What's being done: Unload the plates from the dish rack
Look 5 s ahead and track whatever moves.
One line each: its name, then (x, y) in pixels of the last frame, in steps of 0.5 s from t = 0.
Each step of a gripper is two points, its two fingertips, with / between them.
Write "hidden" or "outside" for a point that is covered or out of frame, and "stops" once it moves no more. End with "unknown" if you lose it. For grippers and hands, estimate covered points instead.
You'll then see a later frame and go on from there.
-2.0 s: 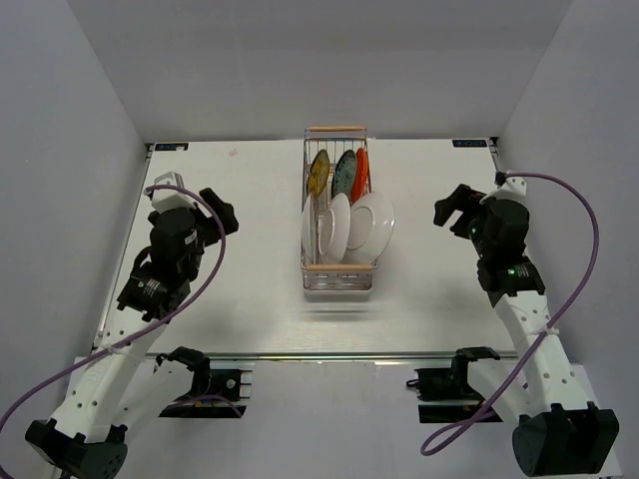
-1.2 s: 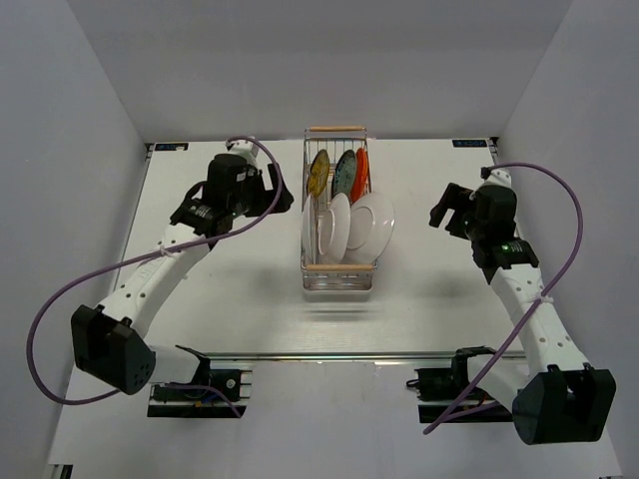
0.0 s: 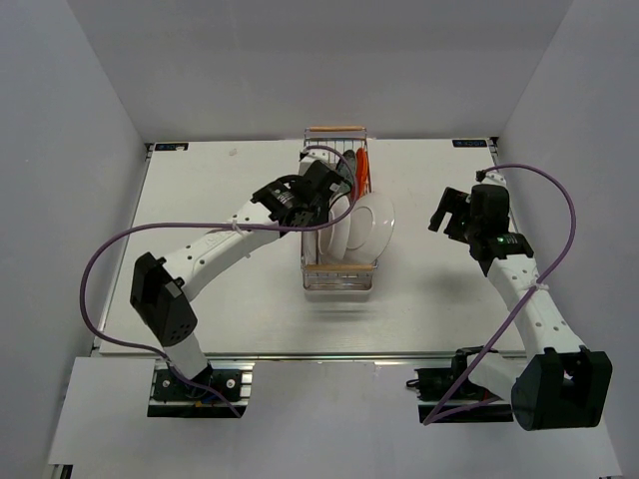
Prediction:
white plate with red characters: (309, 229) (310, 228) (312, 225) (316, 212) (310, 196) (265, 175) (240, 214) (245, 223) (249, 229) stops
robot's left gripper: (306, 215)/(320, 216) (304, 217)/(309, 218) (303, 211)/(307, 211) (303, 192)/(306, 192) (285, 173)/(287, 173) (226, 156)/(228, 156) (209, 210)/(210, 209) (216, 225)/(217, 224) (213, 241)/(222, 232) (203, 242)/(228, 223) (256, 186)/(283, 181)

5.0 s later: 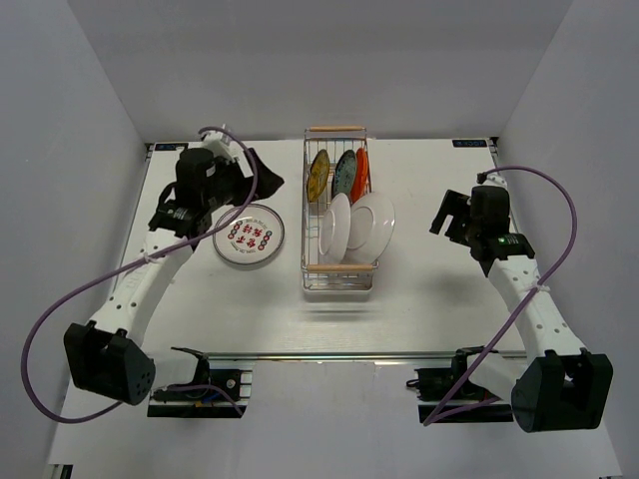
white plate with green and red rim: (334, 229) (334, 229) (334, 229) (334, 229) (332, 227) (329, 225) (329, 220) (322, 190) (275, 167) (241, 208) (244, 224)
robot's left gripper: (256, 186)/(283, 181) (322, 192)/(355, 197) (324, 201)/(358, 210) (318, 207)/(345, 213) (329, 208)/(337, 210) (325, 205)/(329, 205) (322, 196)/(324, 197) (314, 168)/(316, 168) (237, 133)/(239, 132) (205, 192)/(207, 192) (209, 216)/(210, 215)
robot's right gripper: (435, 222)/(466, 232) (438, 223)/(469, 234) (439, 228)/(470, 238) (439, 228)/(470, 239) (440, 230)/(471, 240) (440, 234)/(471, 244) (439, 237)/(470, 247) stops

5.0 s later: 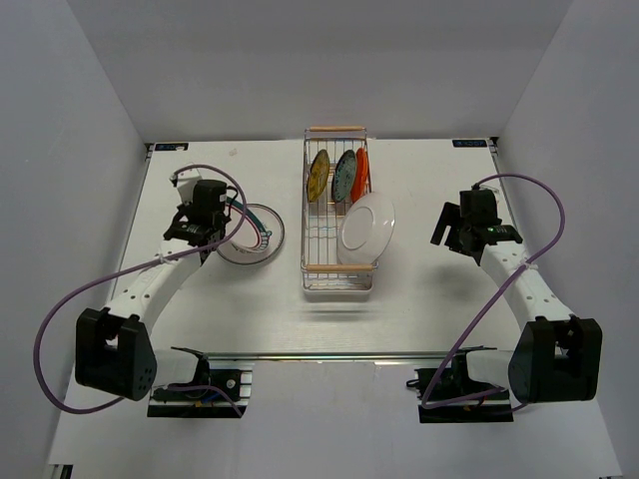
robot's left gripper: (209, 216)/(210, 215) (212, 226)/(214, 225) (208, 242)/(222, 232) (203, 243)/(229, 226) (229, 191)/(260, 184) (271, 129)/(306, 128) (270, 124)/(305, 131) (328, 139)/(355, 148) (376, 201)/(404, 217) (369, 209)/(399, 227) (360, 214)/(389, 231)

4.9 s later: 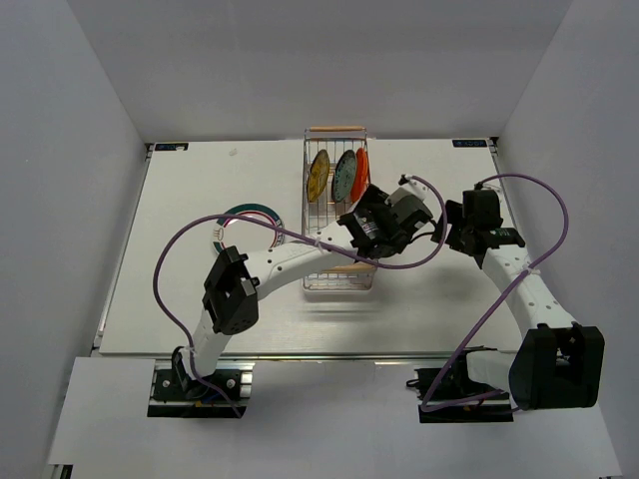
white plate with red characters: (366, 229) (363, 226) (360, 223) (359, 220) (349, 206) (334, 181) (263, 174) (240, 223) (243, 232) (246, 237) (248, 235)
robot's left gripper: (361, 214)/(391, 231) (355, 216)/(378, 227) (357, 215)/(370, 221) (349, 208)/(353, 210) (339, 193)/(341, 194) (334, 158)/(337, 159) (225, 152)/(228, 151) (212, 218)/(215, 217) (216, 230)/(220, 227) (208, 245)/(229, 229) (211, 251)/(235, 234)

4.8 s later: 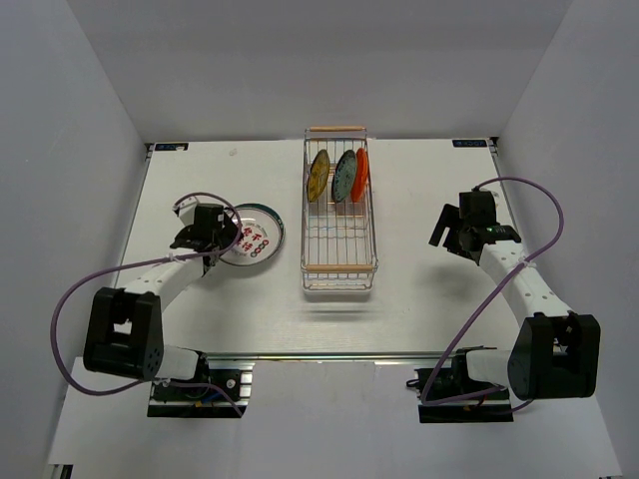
small yellow patterned plate: (318, 176) (318, 176) (318, 176) (318, 176) (318, 176) (318, 175) (321, 171) (339, 137) (383, 169) (422, 220) (422, 232)
robot's left gripper: (209, 252)/(233, 234) (211, 245)/(235, 228) (186, 225)/(214, 206) (184, 235)/(211, 215) (190, 236)/(217, 217) (188, 241)/(215, 221) (186, 240)/(213, 219) (186, 240)/(212, 219) (196, 234)/(223, 216) (207, 232)/(234, 218) (208, 237)/(235, 222)
robot's right gripper: (437, 241)/(467, 253) (432, 240)/(463, 251) (410, 180)/(441, 185) (323, 154)/(353, 151) (313, 166)/(339, 167) (317, 165)/(328, 166) (329, 165)/(331, 165) (348, 124)/(351, 124) (444, 179)/(447, 180) (442, 222)/(446, 225) (434, 223)/(449, 237)

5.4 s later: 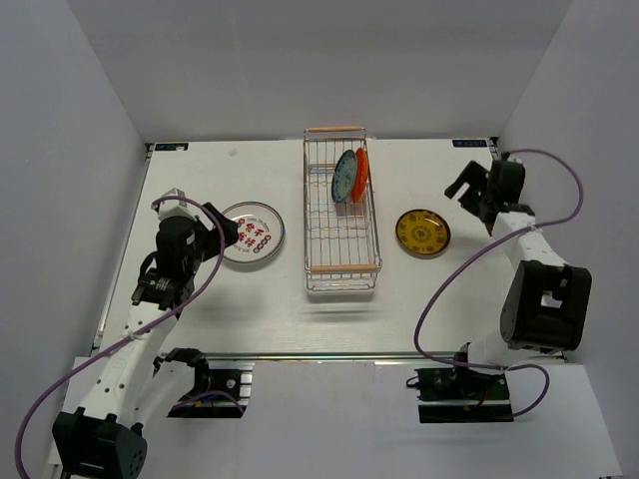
small blue-green patterned plate: (343, 176) (343, 176) (343, 176) (343, 176) (343, 176) (343, 173) (347, 155) (378, 158) (434, 211) (431, 227) (426, 233)
robot's right gripper: (446, 190)/(470, 206) (351, 157)/(382, 156) (328, 169)/(358, 163) (332, 170)/(361, 165) (342, 169)/(359, 168) (355, 164)/(357, 164) (362, 142)/(363, 142) (410, 135)/(411, 135) (456, 212)/(457, 213) (451, 223)/(452, 224) (440, 223)/(457, 234)

